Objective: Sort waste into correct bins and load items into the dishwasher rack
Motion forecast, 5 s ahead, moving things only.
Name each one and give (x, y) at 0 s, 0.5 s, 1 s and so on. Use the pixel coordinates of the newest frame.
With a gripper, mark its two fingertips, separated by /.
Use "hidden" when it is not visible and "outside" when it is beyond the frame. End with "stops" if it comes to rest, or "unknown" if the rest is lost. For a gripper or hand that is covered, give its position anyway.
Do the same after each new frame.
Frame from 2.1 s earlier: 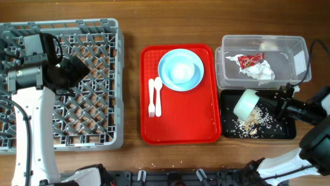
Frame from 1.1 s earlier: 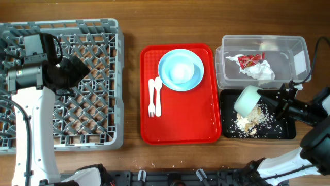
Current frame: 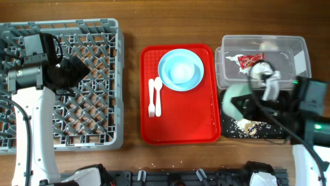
mint green bowl: (237, 101) (199, 112) (191, 113) (186, 112) (186, 112) (186, 112) (186, 112) (186, 112) (186, 112) (187, 112) (189, 111)
robot's left gripper: (61, 91)/(83, 71) (61, 91)/(83, 71) (61, 91)/(83, 71) (61, 91)/(83, 71) (61, 91)/(83, 71) (51, 89)/(74, 68) (146, 90)/(168, 81) (198, 107)/(222, 112) (196, 117)/(217, 121) (198, 118)/(203, 119) (201, 116)/(201, 116)
robot's right gripper: (233, 99)/(233, 99) (183, 111)/(183, 111) (171, 112)/(178, 112) (176, 93)/(202, 95) (275, 61)/(302, 82) stops

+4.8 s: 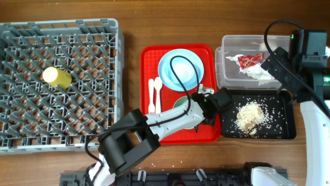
mint green bowl: (188, 112) (189, 108) (107, 84) (81, 91) (61, 102) (56, 106) (55, 109) (54, 112) (54, 113) stops
robot's left gripper: (201, 116)/(201, 116) (208, 109)/(208, 109) (116, 68)/(116, 68) (79, 78)/(79, 78) (59, 88)/(58, 86) (53, 97)/(50, 84) (44, 111)/(44, 111) (51, 104)/(51, 104) (55, 119)/(55, 119) (88, 102)/(98, 90) (111, 92)/(118, 91)

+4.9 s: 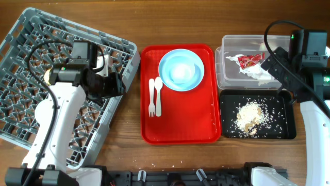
mint green bowl: (52, 114) (52, 114) (55, 113) (60, 113) (63, 112) stops
robot's left gripper: (111, 92)/(124, 89) (110, 94)/(120, 92) (113, 99)/(120, 98) (116, 79)/(120, 78) (111, 68)/(129, 63) (106, 73)/(126, 69) (143, 98)/(163, 96) (163, 106)/(187, 100) (163, 107)/(191, 106) (183, 120)/(209, 123) (180, 120)/(207, 120)

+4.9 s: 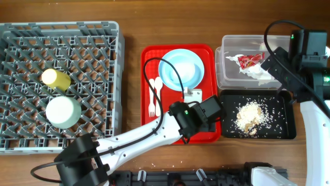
white plastic spoon: (158, 96) (158, 96) (158, 96) (158, 96) (158, 96) (159, 96) (157, 95) (144, 89) (131, 83) (120, 80) (109, 77)
robot's left gripper: (181, 119)/(208, 120) (177, 116)/(204, 116) (174, 107)/(200, 107) (160, 95)/(185, 91) (154, 98)/(167, 96) (156, 97)/(166, 97) (160, 99)/(162, 99) (161, 96)/(162, 96) (132, 81)/(133, 81) (99, 70)/(99, 70) (109, 75)/(109, 75)

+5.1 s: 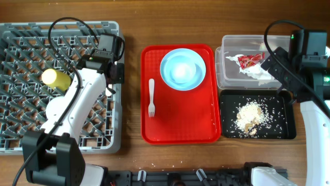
white plastic fork: (152, 98) (152, 98) (152, 98) (151, 99) hidden (107, 73) (107, 74) (107, 75) hidden hidden (107, 75)
small light blue bowl: (182, 69) (182, 69) (182, 69) (182, 69) (182, 69) (182, 69) (182, 69) (182, 69) (182, 69) (180, 69) (166, 56)
robot's left gripper: (109, 75)/(110, 75) (102, 67)/(130, 65) (145, 98)/(160, 95) (150, 98)/(154, 97) (136, 77)/(136, 77) (104, 67)/(104, 67) (100, 71)/(112, 71) (50, 90)/(76, 71) (164, 75)/(187, 74) (187, 70)/(202, 76) (190, 72)/(190, 72)

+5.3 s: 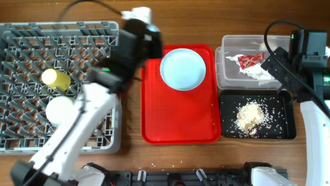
small light blue bowl: (146, 38) (90, 54) (88, 59) (86, 65) (82, 69) stops
light blue plate: (183, 69) (183, 69) (183, 69) (183, 69) (183, 69) (183, 69) (183, 69) (182, 69) (180, 70) (131, 47) (110, 57)
robot's left gripper: (157, 35)/(157, 35) (86, 41)/(86, 41) (75, 45)/(75, 45) (81, 49)/(81, 49) (54, 45)/(56, 40) (86, 60)/(86, 60) (71, 65)/(71, 65) (182, 66)/(205, 68) (198, 83)/(200, 84) (150, 42)/(150, 42) (106, 46)/(107, 44)

